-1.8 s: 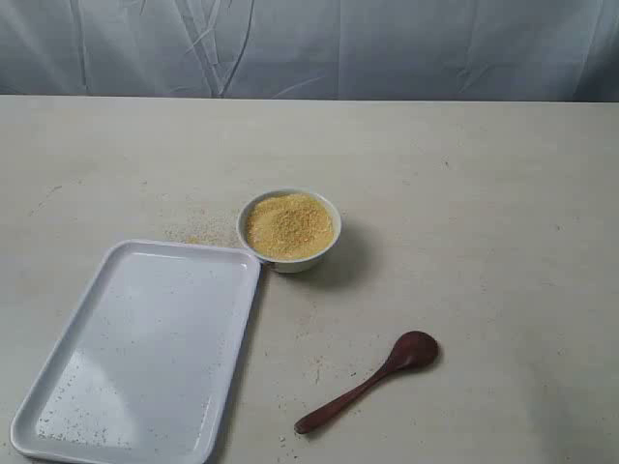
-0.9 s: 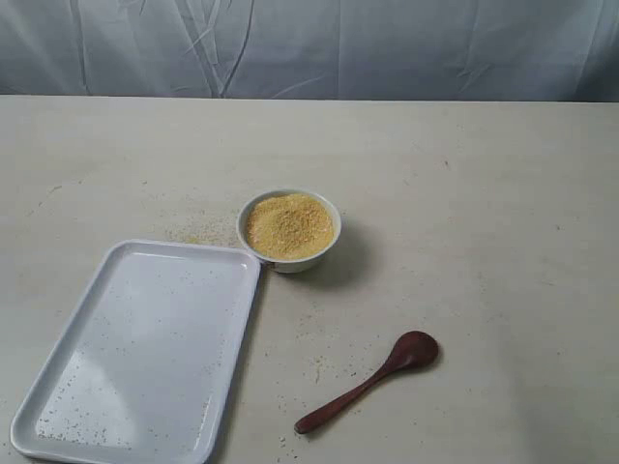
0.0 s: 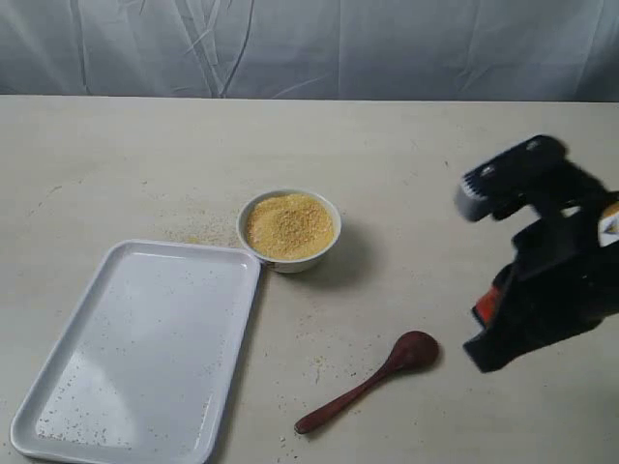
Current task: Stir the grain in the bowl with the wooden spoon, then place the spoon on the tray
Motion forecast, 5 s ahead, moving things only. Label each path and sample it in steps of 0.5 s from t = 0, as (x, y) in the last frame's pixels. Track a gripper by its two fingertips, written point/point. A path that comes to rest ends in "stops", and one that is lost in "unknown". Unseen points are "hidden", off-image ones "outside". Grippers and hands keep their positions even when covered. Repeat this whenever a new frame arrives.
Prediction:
dark wooden spoon: (368, 382) (368, 382) (368, 382) (370, 384) (365, 368) (314, 259) (272, 177) (263, 203) (261, 209) (261, 209) hidden
robot's right gripper: (479, 314)/(479, 314) (419, 380)/(419, 347) (402, 360)/(397, 325) (389, 397)/(377, 363) (380, 384)/(376, 372) (307, 261)/(311, 250) (260, 177)/(268, 172) (269, 212)/(274, 204) (215, 168)/(238, 148) (256, 173)/(277, 147) (194, 207)/(225, 178)

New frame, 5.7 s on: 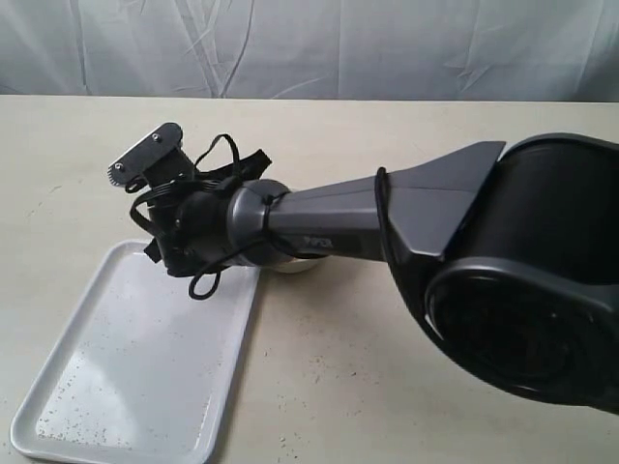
dark wooden spoon: hidden hidden (249, 160) (292, 166) (282, 171) (271, 182) (282, 199) (282, 205) (282, 205) (285, 204) (297, 201)
robot's right gripper: (212, 201)/(221, 194) (212, 184)/(217, 180) (226, 137)/(232, 136) (301, 150)/(306, 151) (272, 151)/(278, 153) (252, 163)/(258, 164) (238, 165)/(271, 167) (222, 165)/(227, 163) (184, 182)/(184, 182) (213, 183)/(213, 183) (268, 167)/(268, 167)

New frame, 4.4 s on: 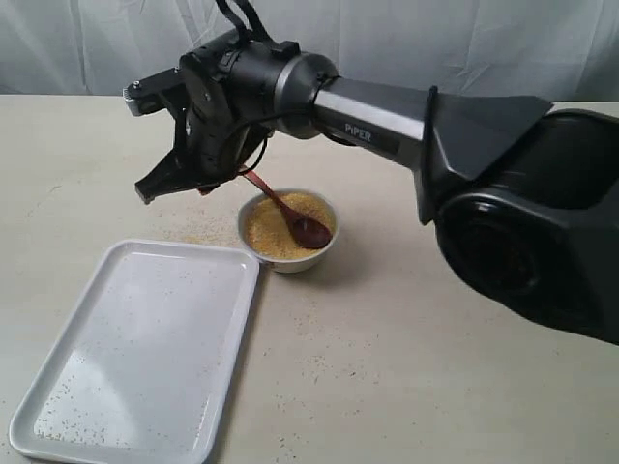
dark wooden spoon: (282, 205) (293, 202) (311, 199) (321, 203) (325, 207) (325, 207) (325, 207) (325, 207) (315, 184) (297, 147) (268, 150)
robot's right gripper: (205, 186)/(205, 186) (256, 169)/(256, 169) (302, 162)/(302, 162) (337, 167)/(337, 167) (311, 145)/(312, 145) (306, 120)/(306, 120) (349, 187)/(351, 191) (344, 177)/(363, 197) (338, 163)/(344, 170) (322, 76)/(326, 80) (250, 108)/(257, 107)

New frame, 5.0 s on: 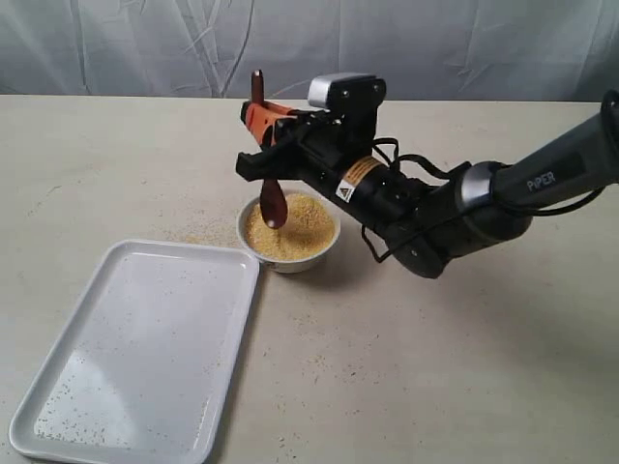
dark wooden spoon: (268, 150) (276, 128) (284, 132) (291, 153) (298, 173) (276, 178) (250, 191) (209, 239) (168, 287) (100, 375) (99, 376)
robot's right gripper: (250, 108)/(257, 107) (251, 123)/(257, 120) (287, 118)/(293, 117) (242, 118)/(248, 116) (274, 145)/(280, 143) (247, 114)/(254, 112) (252, 147)/(259, 146) (269, 89)/(276, 88) (171, 171)/(179, 171) (89, 302)/(135, 303) (182, 257)/(184, 256)

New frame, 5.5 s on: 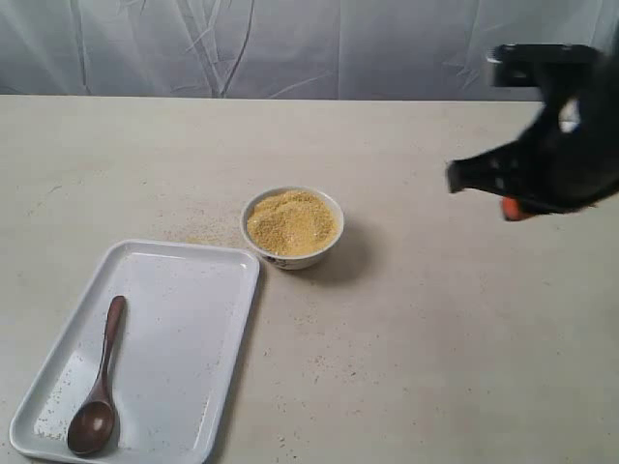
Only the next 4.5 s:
robot's right gripper: (507, 210)/(507, 210) outside outside outside outside outside outside stops

